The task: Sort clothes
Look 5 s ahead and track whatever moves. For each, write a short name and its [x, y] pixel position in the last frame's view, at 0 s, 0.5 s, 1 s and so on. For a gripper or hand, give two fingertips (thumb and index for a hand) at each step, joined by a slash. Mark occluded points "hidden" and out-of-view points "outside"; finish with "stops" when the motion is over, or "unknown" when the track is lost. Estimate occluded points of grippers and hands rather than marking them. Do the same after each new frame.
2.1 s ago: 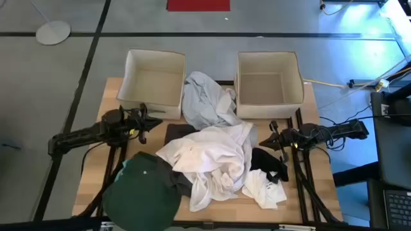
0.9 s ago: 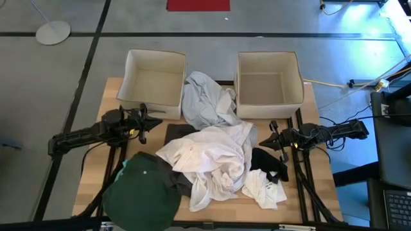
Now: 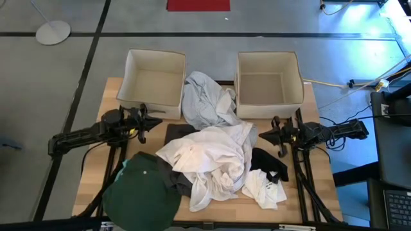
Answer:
white shirt: [209, 161] [209, 161] [209, 161] [209, 161] [209, 161] [209, 161] [209, 161] [210, 160] [215, 149] [226, 127] [238, 91]
robot's right gripper: [259, 136]/[259, 136] [259, 125]/[259, 125] [242, 125]/[242, 124] [222, 135]/[222, 129] [214, 156]/[213, 139] [207, 160]/[206, 144] [201, 157]/[200, 148] [203, 140]/[203, 139] [217, 106]/[218, 106] [236, 70]/[236, 70] [263, 27]/[264, 27]

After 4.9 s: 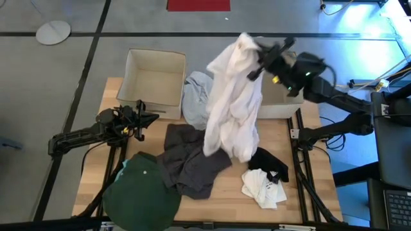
white shirt: [234, 99] [247, 67] [253, 64] [271, 60] [276, 69] [269, 71] [264, 77] [264, 81] stops
robot's right gripper: [254, 39]/[254, 39] outside outside outside outside [276, 29]/[276, 28] [266, 62]/[266, 62] [262, 75]/[263, 74] [262, 74]/[268, 68] [253, 83]/[260, 74] [244, 132]/[247, 120]

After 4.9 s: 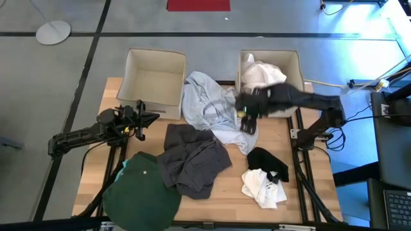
white socks: [263, 189] [263, 189] [263, 189] [263, 189] [265, 188] [256, 167] [245, 141] [241, 118] [251, 100] [261, 83] [263, 89]
black socks: [266, 164] [266, 164] [266, 164] [266, 164] [268, 164] [265, 162] [261, 160] stops
robot's right gripper: [243, 122]/[247, 110] [251, 161]/[251, 149] [251, 182]/[245, 171] [249, 183]/[244, 173] [250, 179]/[248, 175] [244, 170]/[243, 169] [237, 143]/[237, 142] [249, 88]/[249, 87] [269, 59]/[270, 58] [268, 70]/[269, 70] [267, 85]/[268, 84]

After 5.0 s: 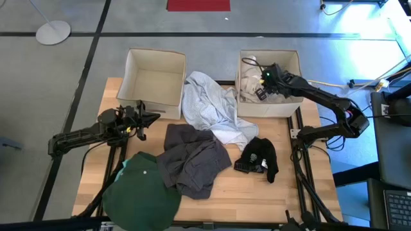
black socks: [259, 158] [259, 158] [259, 158] [259, 158] [259, 158] [259, 158] [260, 158] [262, 158] [261, 156] [260, 151] [262, 132]
robot's right gripper: [267, 85]/[268, 84] [267, 88]/[271, 86] [267, 78]/[275, 73] [251, 116]/[256, 108] [253, 144]/[256, 134] [257, 157]/[259, 148] [257, 157]/[259, 148] [259, 156]/[261, 149] [261, 153]/[261, 152] [261, 150]/[261, 149] [255, 129]/[255, 128]

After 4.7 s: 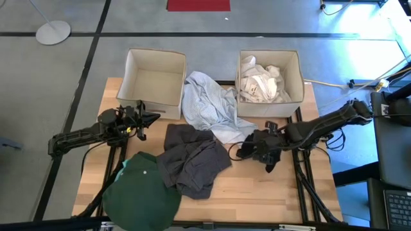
black socks: [259, 150] [264, 120] [268, 91] [270, 73] [270, 72] stops
robot's right gripper: [258, 144]/[259, 144] [254, 116]/[254, 114] [267, 78]/[268, 77] [280, 58]/[281, 58] [275, 63]/[281, 59] [271, 65]/[282, 59] [236, 81]/[243, 71] [211, 105]/[215, 94] [208, 116]/[210, 106] [210, 119]/[212, 111] [211, 116]/[211, 115]

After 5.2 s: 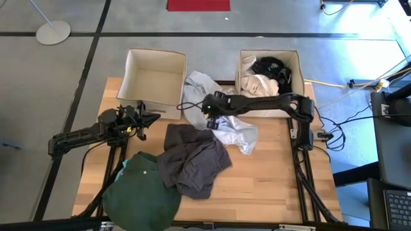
light blue shirt: [216, 112] [213, 107] [205, 96] [201, 77] [193, 69] [184, 78] [182, 82] [183, 82] [183, 81] [182, 80] [180, 79]
human hand: outside outside outside outside [195, 223]/[202, 218] [173, 227]/[176, 218] [169, 229]/[172, 219] outside outside [200, 229]/[205, 220] [197, 229]/[202, 223]
robot's right gripper: [209, 111]/[209, 110] [207, 93]/[208, 93] [200, 71]/[200, 70] [198, 45]/[199, 45] [185, 35]/[185, 34] [166, 56]/[167, 55] [159, 76]/[161, 70] [171, 71]/[176, 56] [203, 96]/[206, 83] [192, 92]/[196, 80] [188, 86]/[188, 85]

